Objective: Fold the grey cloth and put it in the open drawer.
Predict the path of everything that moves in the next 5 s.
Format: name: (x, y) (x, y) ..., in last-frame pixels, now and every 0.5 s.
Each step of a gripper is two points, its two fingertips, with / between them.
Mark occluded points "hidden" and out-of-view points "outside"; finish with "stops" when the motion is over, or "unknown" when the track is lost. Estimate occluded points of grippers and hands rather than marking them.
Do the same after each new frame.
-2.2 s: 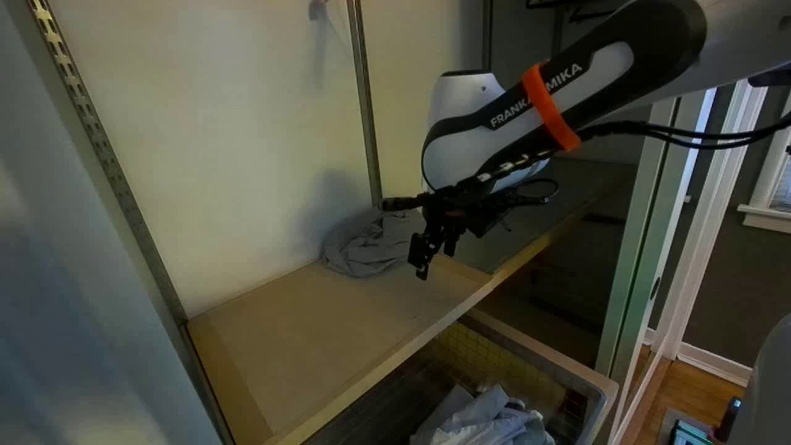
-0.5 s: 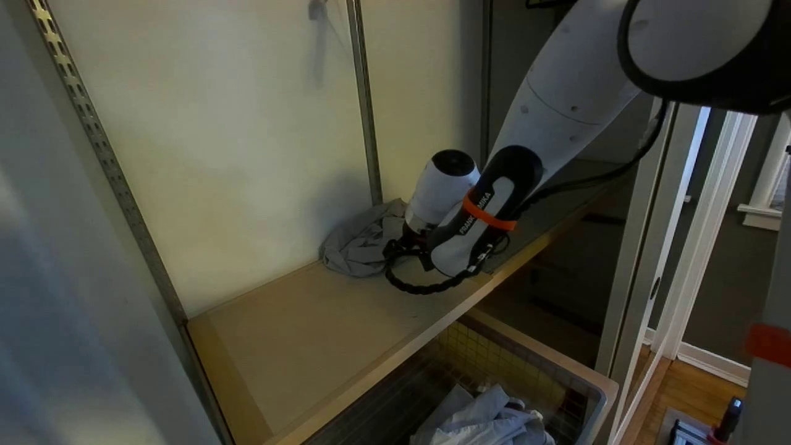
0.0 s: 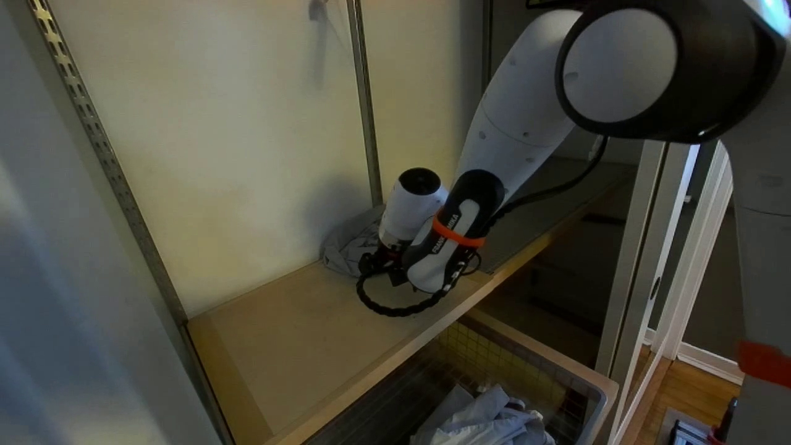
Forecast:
grey cloth: (373, 240) (373, 240) (373, 240) (370, 245) (362, 257) (352, 271) (346, 279) stops
gripper: (398, 263)/(369, 275) (386, 265)/(366, 273) (370, 272)/(368, 273) (356, 285)/(355, 285) (303, 292)/(302, 293) (295, 289)/(294, 289) (346, 234)/(345, 234) (375, 241)/(374, 241) (396, 251)/(391, 252) (381, 218)/(358, 224) (369, 233)/(338, 240)

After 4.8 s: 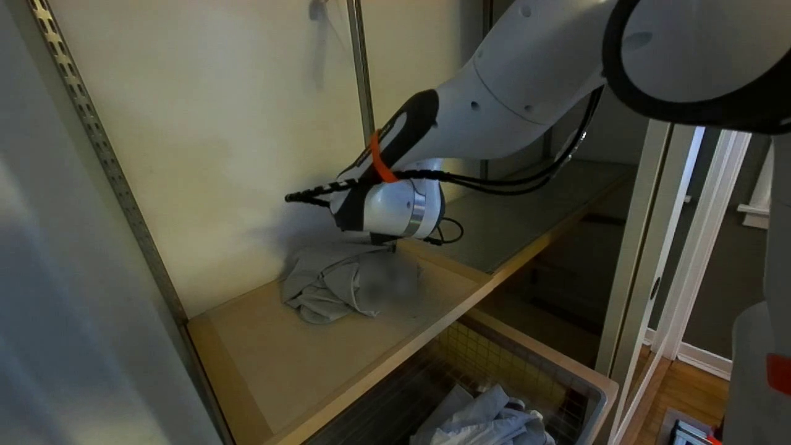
grey cloth: (350, 281) (350, 281) (350, 281) (350, 281) (349, 281) (353, 283) (365, 294) (388, 320) (444, 342) (492, 350) (493, 364)
gripper: (374, 221)/(343, 228) (370, 256)/(340, 265) (382, 261)/(355, 276) (376, 269)/(350, 286) (371, 279)/(347, 297) (370, 282)/(360, 289) (387, 290)/(386, 291) (409, 302)/(407, 303) (458, 295)/(456, 296) (469, 294)/(467, 295) (480, 323)/(479, 325)

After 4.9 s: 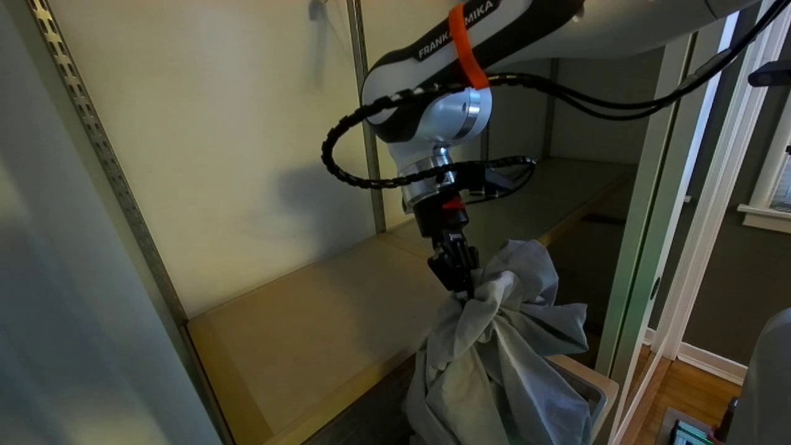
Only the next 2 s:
grey cloth: (496, 360) (486, 377) (482, 387) (478, 397) (475, 405)
gripper: (478, 314)/(477, 314) (474, 335)/(473, 337) (458, 341)/(457, 343) (453, 328)/(446, 340) (447, 281)/(430, 307)

